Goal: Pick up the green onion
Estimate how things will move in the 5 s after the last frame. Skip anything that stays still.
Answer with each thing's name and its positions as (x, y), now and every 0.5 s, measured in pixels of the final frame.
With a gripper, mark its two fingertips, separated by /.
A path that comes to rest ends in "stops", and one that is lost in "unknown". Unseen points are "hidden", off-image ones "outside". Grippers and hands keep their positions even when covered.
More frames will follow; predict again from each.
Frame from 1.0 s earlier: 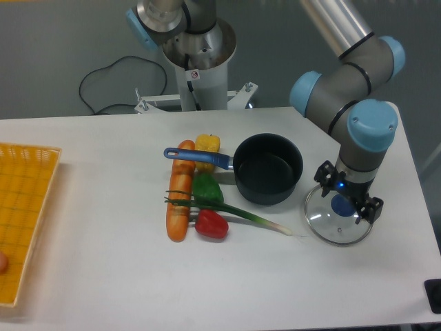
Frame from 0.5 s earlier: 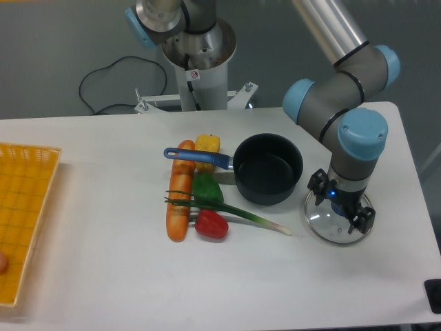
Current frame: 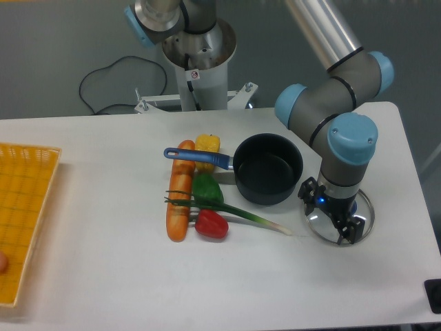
green onion: (225, 209) (225, 209) (225, 209) (225, 209) (225, 209) (225, 209) (225, 209) (224, 210) (224, 213) (223, 216) (221, 238)
red bell pepper: (211, 225) (211, 225) (211, 225) (211, 225) (211, 225) (211, 225) (211, 225) (211, 225) (210, 226) (210, 226) (207, 255)
gripper: (339, 241)/(310, 214) (322, 255)/(292, 229) (307, 262)/(285, 232) (289, 265)/(273, 233) (293, 252)/(282, 219) (288, 249)/(277, 217) (285, 247)/(276, 221) (284, 247)/(276, 222) (284, 247)/(277, 225) (282, 243)/(278, 230) (281, 241)/(279, 234)

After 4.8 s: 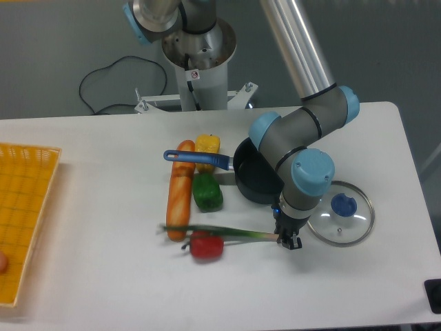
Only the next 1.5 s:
green onion: (222, 231) (219, 248) (216, 243) (207, 228)
red bell pepper: (205, 246) (208, 266) stops
gripper: (281, 242)/(278, 232) (282, 239)/(281, 234) (279, 233)/(278, 228) (274, 219)/(272, 214)

